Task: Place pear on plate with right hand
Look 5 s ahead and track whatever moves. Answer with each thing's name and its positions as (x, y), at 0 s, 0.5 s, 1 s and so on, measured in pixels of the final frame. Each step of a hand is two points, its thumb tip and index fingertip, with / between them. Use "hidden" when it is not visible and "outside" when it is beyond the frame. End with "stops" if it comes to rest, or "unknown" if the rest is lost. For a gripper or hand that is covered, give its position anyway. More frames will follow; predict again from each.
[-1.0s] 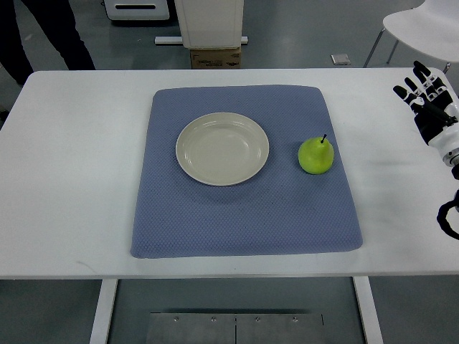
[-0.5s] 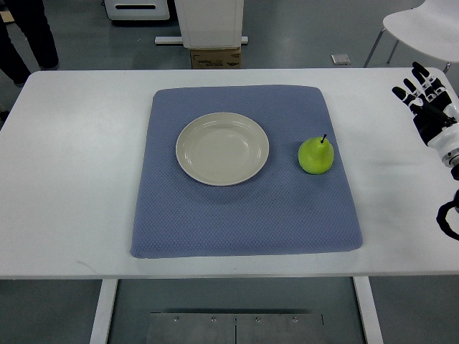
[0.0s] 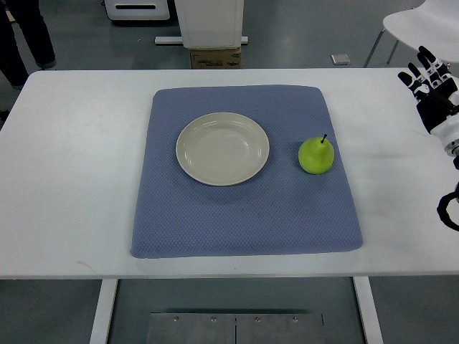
green pear: (316, 156) (316, 156) (316, 156) (316, 156) (316, 156) (316, 156) (316, 156) (316, 153) (317, 143) (269, 136) (221, 134)
black and white robot hand: (417, 94)/(420, 47) (417, 98)/(421, 49) (386, 120)/(389, 71) (355, 143)/(358, 93) (332, 158)/(331, 110) (313, 169)/(307, 124) (306, 170)/(298, 128) (305, 164)/(298, 125) (305, 149)/(300, 113) (256, 141)/(250, 104) (207, 137)/(199, 100)

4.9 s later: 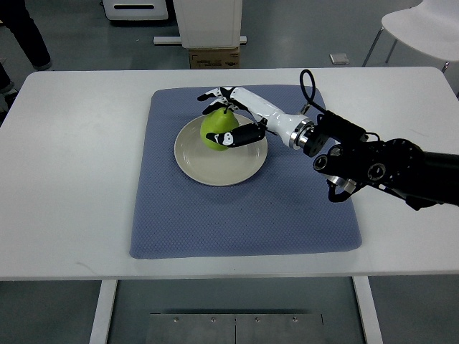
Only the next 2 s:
green pear: (219, 130) (225, 144) (227, 149) stops
black and white robot hand: (206, 135)/(198, 98) (211, 144)/(203, 105) (234, 138)/(231, 101) (269, 123)/(275, 89) (304, 107)/(319, 77)

